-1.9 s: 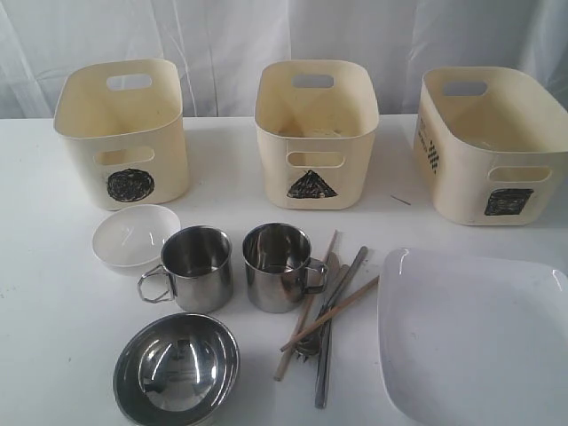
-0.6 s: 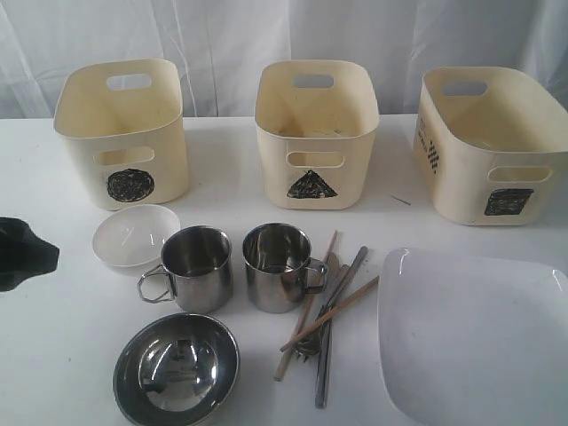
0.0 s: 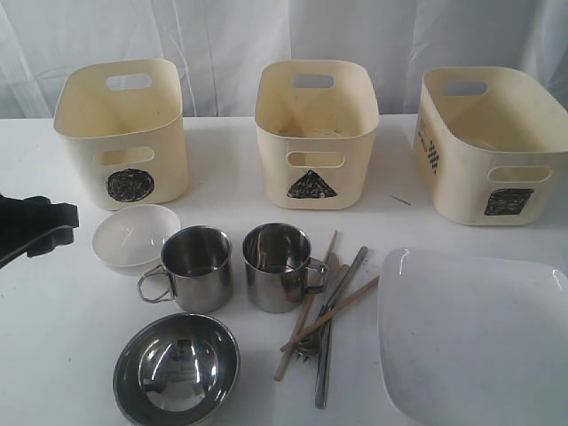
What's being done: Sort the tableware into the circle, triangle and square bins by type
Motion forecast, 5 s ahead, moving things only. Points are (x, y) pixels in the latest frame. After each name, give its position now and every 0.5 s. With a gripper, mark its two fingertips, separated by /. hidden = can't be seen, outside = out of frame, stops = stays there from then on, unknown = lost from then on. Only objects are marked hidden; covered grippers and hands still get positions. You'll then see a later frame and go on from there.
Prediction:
small white bowl: (136, 238) (136, 238) (136, 238) (136, 238) (136, 238) (136, 235) (125, 221) (80, 189) (64, 137) (77, 105) (89, 102)
robot's left gripper: (15, 245)/(70, 233) (36, 222)/(94, 208) (49, 231)/(106, 217) (59, 241)/(114, 229) (76, 237)/(128, 227) (111, 247)/(133, 244) (91, 217)/(104, 217) (52, 193)/(66, 194) (16, 114)/(32, 115) (57, 89)/(71, 90) (65, 68)/(78, 69)

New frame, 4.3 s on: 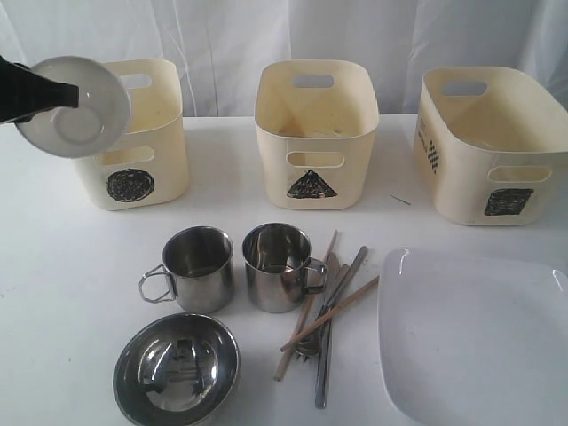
small white bowl: (73, 106) (85, 103) (96, 100) (110, 125) (128, 142) (138, 141) (139, 139) stops
robot's left gripper: (38, 100)/(53, 100) (64, 70)/(77, 71) (67, 88)/(79, 89) (70, 87)/(88, 89) (71, 75)/(103, 79) (52, 111)/(90, 114) (74, 287)/(113, 296) (87, 328)/(145, 344) (90, 335)/(148, 349) (97, 348)/(154, 361) (117, 356)/(147, 361)

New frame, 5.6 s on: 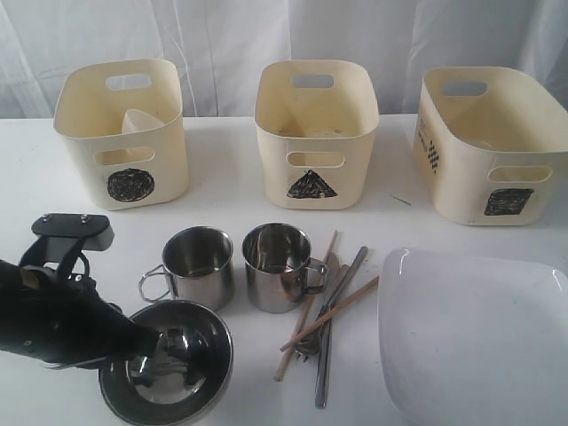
small white bowl: (141, 138) (141, 138) (141, 138) (141, 138) hidden (128, 140) (128, 140) (128, 140) (128, 140) hidden (128, 140)
steel bowl: (166, 363) (151, 256) (136, 148) (126, 74) (140, 136) (138, 147) (138, 147) (138, 147) (138, 147) hidden (138, 147)
robot's left gripper: (123, 347)/(135, 348) (102, 314)/(113, 318) (71, 98)/(84, 102) (81, 61)/(92, 62) (96, 93)/(126, 94) (84, 64)/(116, 63) (73, 119)/(107, 119) (113, 208)/(144, 221) (133, 221)/(166, 239) (149, 233)/(181, 250) (155, 247)/(187, 262)

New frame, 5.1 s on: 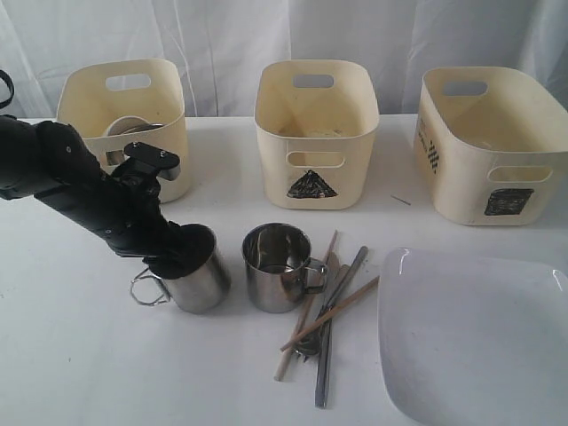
small white bowl: (128, 140) (128, 140) hidden hidden hidden (118, 139) stops
steel mug with wire handle: (186, 269) (174, 266) (155, 217) (141, 145) (134, 132) (126, 119) hidden hidden hidden hidden hidden
robot's left gripper: (157, 248)/(186, 262) (169, 258)/(177, 261) (146, 217)/(154, 222) (124, 102)/(133, 109) (71, 27)/(80, 32) (79, 50)/(107, 62) (96, 77)/(122, 86) (204, 159)/(232, 176) (228, 200)/(256, 218) (247, 205)/(275, 225) (244, 234)/(271, 253)

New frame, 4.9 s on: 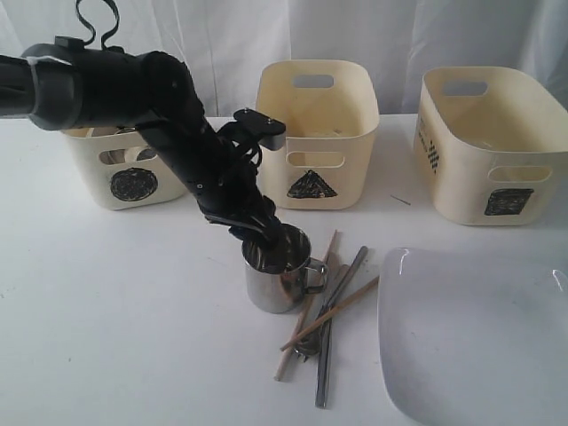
steel mug with flat handle: (280, 267) (257, 247) (165, 137) (109, 46) (104, 71) (101, 86) stops
robot's left gripper: (245, 227)/(272, 247) (240, 251)/(248, 258) (138, 81)/(142, 86) (77, 33)/(83, 36) (74, 30)/(112, 42) (251, 165)/(282, 190) (295, 249)/(323, 280) (305, 292)/(330, 328) (317, 302)/(340, 337) (315, 299)/(337, 335) (312, 306)/(333, 342)

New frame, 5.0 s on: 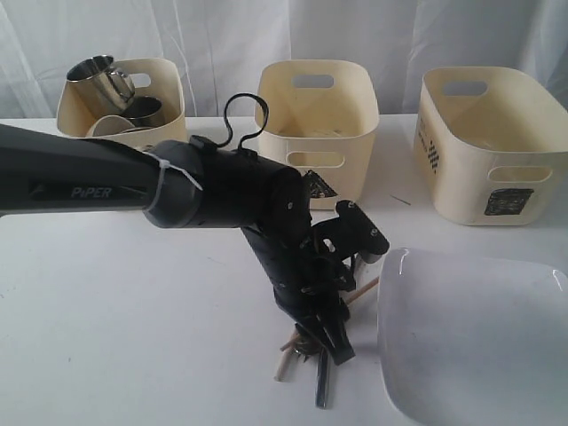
wooden chopstick: (330, 313) (328, 317) (326, 312) (328, 224) (330, 136) (333, 48) (324, 110) (317, 159) stops
robot's left gripper: (312, 306)/(333, 342) (317, 315)/(324, 326) (313, 311)/(317, 319) (250, 247)/(255, 254) (292, 88)/(300, 94) (319, 60)/(326, 65) (291, 92)/(317, 104) (262, 137)/(289, 151) (268, 230)/(294, 248) (295, 275)/(320, 295) (293, 278)/(318, 300)

